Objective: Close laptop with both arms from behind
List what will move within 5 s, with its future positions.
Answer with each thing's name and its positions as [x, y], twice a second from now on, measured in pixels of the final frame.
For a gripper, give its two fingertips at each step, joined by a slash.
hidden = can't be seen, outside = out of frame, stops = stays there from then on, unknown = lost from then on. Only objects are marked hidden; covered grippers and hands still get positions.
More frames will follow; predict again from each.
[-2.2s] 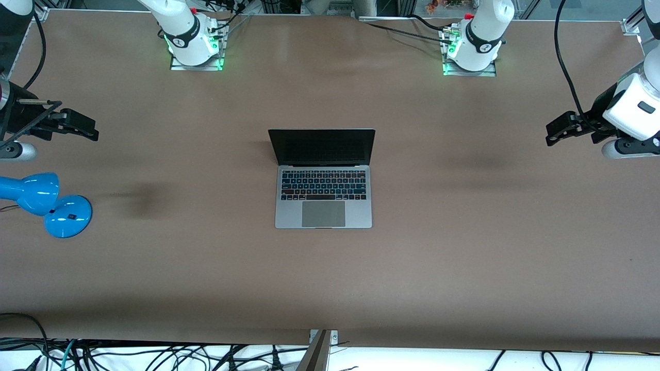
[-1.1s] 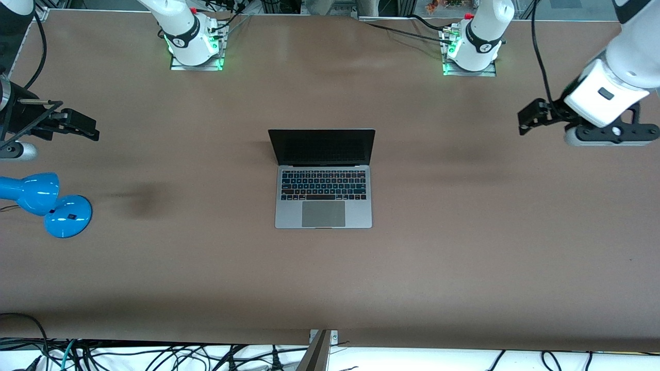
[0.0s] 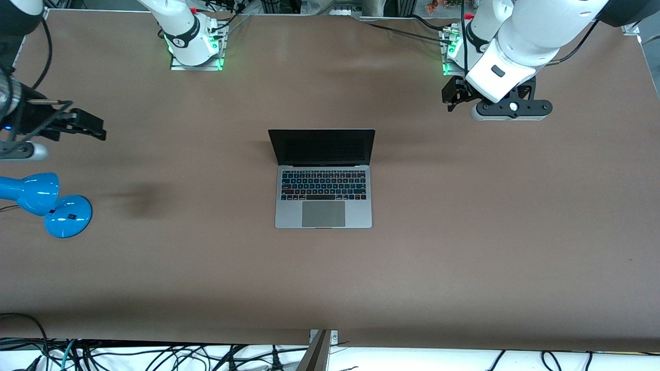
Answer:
robot's left gripper: [450, 108]/[490, 107] [421, 101]/[460, 100] [396, 98]/[433, 98] [378, 90]/[396, 89] [378, 89]/[379, 89] [370, 91]/[370, 91] [365, 105]/[366, 105] [364, 117]/[364, 117] [363, 126]/[363, 126] [363, 134]/[363, 134] [368, 148]/[368, 148]
robot's right gripper: [62, 137]/[105, 137] [122, 140]/[163, 134] [185, 131]/[223, 131] [240, 127]/[262, 128] [272, 124]/[279, 124] [294, 121]/[296, 121] [299, 121]/[301, 122] [302, 124]/[304, 124] [305, 130]/[306, 130] [305, 137]/[306, 137] [303, 148]/[305, 148]

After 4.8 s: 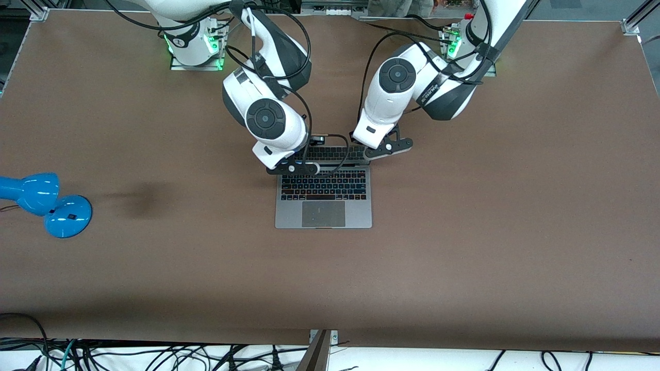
robot's left gripper: [367, 143]/[367, 143] [368, 154]/[369, 154] [368, 162]/[368, 162] [367, 167]/[368, 166] [367, 171]/[367, 171] [368, 176]/[369, 176] [370, 181]/[371, 181] [369, 186]/[370, 186] [365, 190]/[365, 190] [365, 194]/[366, 194] [366, 199]/[366, 199]
robot's right gripper: [304, 145]/[306, 145] [301, 154]/[303, 154] [300, 161]/[302, 161] [300, 170]/[302, 170] [300, 173]/[300, 173] [299, 180]/[299, 180] [299, 184]/[299, 184] [300, 189]/[300, 189] [297, 198]/[297, 198] [296, 204]/[296, 204] [296, 210]/[296, 210]

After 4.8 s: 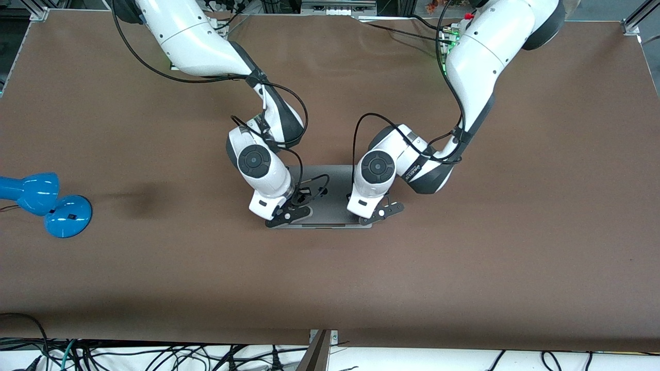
robot's left gripper: [365, 197]/[365, 196] [366, 201]/[366, 200] [363, 204]/[363, 204] [362, 204]/[363, 204] [363, 206]/[363, 205] [372, 192]/[379, 189] [379, 172]/[410, 164] [441, 151]/[479, 146] [507, 123]/[545, 120] [547, 107]/[586, 107] [548, 124]/[588, 122]
robot's right gripper: [295, 207]/[295, 207] [297, 213]/[297, 213] [297, 215]/[297, 215] [297, 216]/[298, 216] [289, 210]/[301, 206] [258, 207]/[284, 200] [210, 186]/[244, 179] [152, 160]/[190, 157] [89, 143]/[132, 144] [54, 135]/[98, 134] [28, 127]/[72, 125]

